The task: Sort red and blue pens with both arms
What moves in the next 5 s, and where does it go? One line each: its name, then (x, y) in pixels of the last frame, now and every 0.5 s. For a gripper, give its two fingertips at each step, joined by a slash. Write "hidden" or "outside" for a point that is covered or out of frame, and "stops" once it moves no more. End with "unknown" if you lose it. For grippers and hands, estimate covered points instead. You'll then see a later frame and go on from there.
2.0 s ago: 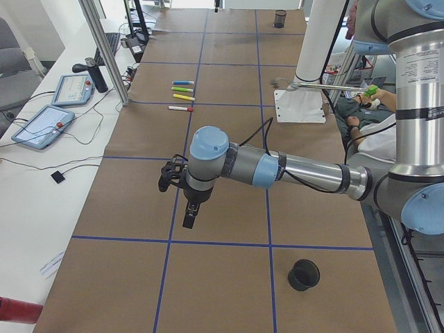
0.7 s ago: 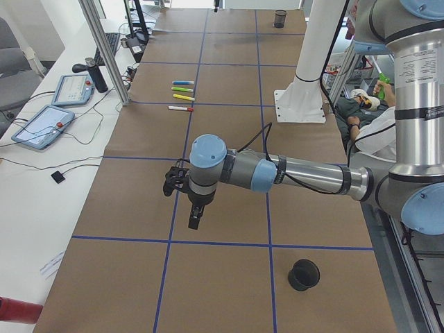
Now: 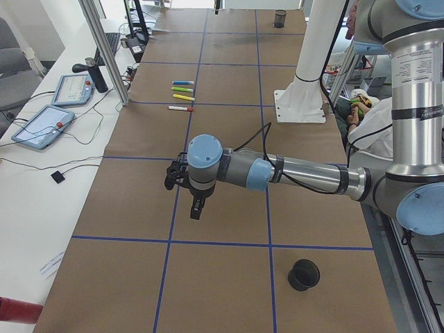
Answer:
white marker with red cap: (180, 108) hidden hidden (180, 108) (180, 108) (180, 108) (180, 108) (180, 108) (180, 111) (179, 116) (178, 120)
robot's left gripper: (197, 215)/(204, 191) (193, 189)/(200, 169) (190, 150)/(195, 133) (192, 127)/(196, 113) (185, 120)/(190, 108) (186, 113)/(191, 103) (186, 113)/(190, 106) (187, 113)/(190, 107) (188, 112)/(189, 109) (188, 109)/(189, 107) (187, 123)/(187, 120)

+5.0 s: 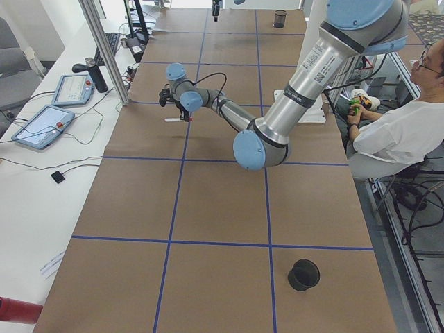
white marker with red cap: (178, 120) (190, 169) (201, 217) (213, 265) (247, 282) (277, 273) (306, 264) (310, 263) (315, 262) (312, 265) (308, 269)
robot's left gripper: (187, 122)/(187, 120) (179, 156)/(179, 153) (191, 213)/(191, 209) (228, 264)/(227, 259) (262, 279)/(260, 274) (289, 273)/(286, 268) (315, 250)/(312, 246) (328, 247)/(324, 243) (329, 250)/(324, 246) (327, 259)/(323, 255) (324, 263)/(319, 257)

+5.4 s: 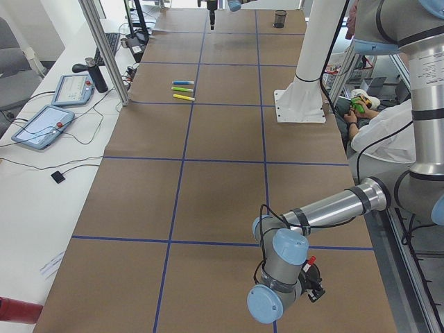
blue marker: (183, 83) (183, 83) (183, 83) (183, 83) (183, 83) (183, 83) (183, 83) (183, 74) (184, 64) (186, 53) (206, 35)
robot's left gripper: (318, 278)/(302, 258) (269, 289)/(260, 260) (218, 274)/(221, 245) (194, 255)/(199, 228) (171, 230)/(178, 205) stops
robot's right gripper: (213, 31)/(212, 26) (211, 37)/(211, 32) (205, 50)/(205, 44) (202, 67)/(203, 61) (195, 78)/(197, 72) (189, 83)/(192, 77) (190, 86)/(192, 81) (190, 86)/(191, 84) (189, 80)/(190, 78) (191, 56)/(192, 55) (207, 35)/(208, 33)

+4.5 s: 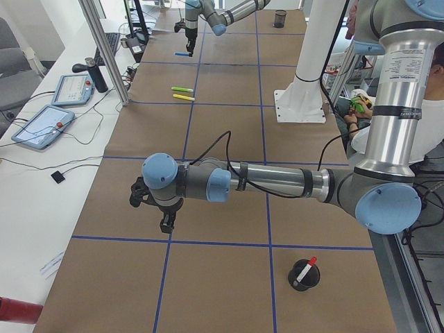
blue marker: (184, 54) (204, 37) (225, 21) (248, 18) (260, 9) (269, 4) (276, 4) (283, 5) (282, 9) (282, 14) (281, 17)
robot's left gripper: (171, 227)/(178, 202) (172, 227)/(179, 202) (173, 228)/(180, 203) (177, 224)/(184, 200) (181, 214)/(189, 190) (181, 211)/(189, 187) (180, 206)/(189, 182) (179, 202)/(189, 178) (179, 200)/(189, 177) (182, 202)/(190, 178) (185, 208)/(193, 184)
robot's right gripper: (191, 58)/(191, 57) (205, 36)/(205, 35) (232, 23)/(232, 21) (257, 18)/(256, 17) (267, 4)/(266, 3) outside outside (288, 1)/outside (285, 3)/(285, 1) (268, 5)/(269, 2) (249, 11)/(248, 7)

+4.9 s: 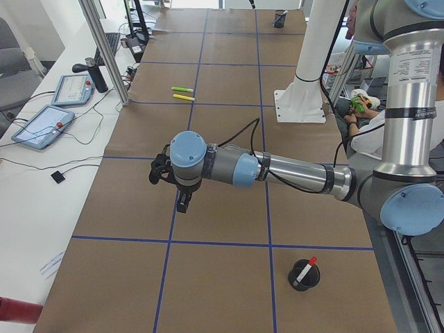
robot's left gripper: (184, 207)/(192, 183) (188, 211)/(195, 186) (186, 214)/(194, 190) (181, 217)/(189, 193) (174, 210)/(182, 187) (175, 211)/(182, 188) (176, 207)/(184, 184) (180, 194)/(189, 171) (186, 197)/(194, 175) (191, 197)/(200, 175) (190, 194)/(199, 172)
robot's right gripper: (255, 10)/(253, 7) (237, 10)/(235, 5) (223, 12)/(221, 7) (214, 16)/(213, 10) (211, 16)/(211, 10) (212, 12)/(210, 5) (213, 10)/(211, 4) (213, 8)/(212, 3) (215, 4)/outside stops

